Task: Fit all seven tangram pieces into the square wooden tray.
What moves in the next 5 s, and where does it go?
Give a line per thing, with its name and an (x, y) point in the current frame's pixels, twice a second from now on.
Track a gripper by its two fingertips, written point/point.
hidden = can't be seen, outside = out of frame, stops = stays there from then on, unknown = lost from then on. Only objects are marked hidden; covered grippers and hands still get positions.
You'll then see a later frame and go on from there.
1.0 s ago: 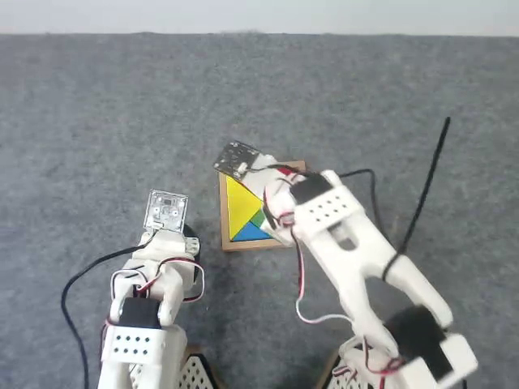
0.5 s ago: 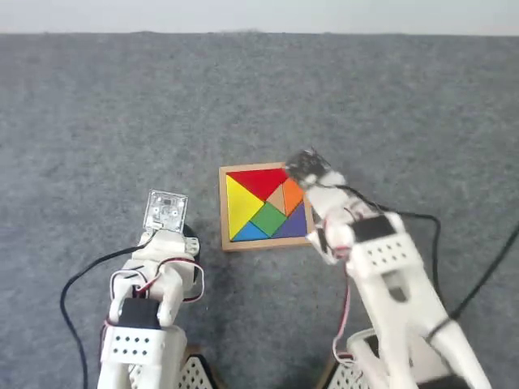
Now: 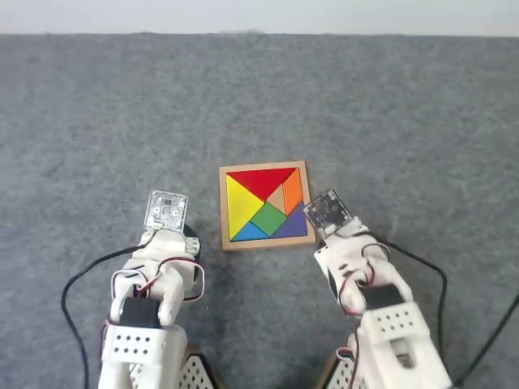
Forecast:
right gripper: (332, 243)/(339, 239) (337, 250)/(344, 246) (342, 257)/(349, 254) (347, 264)/(354, 261) (366, 261)/(373, 259) (374, 259)/(381, 258) stops

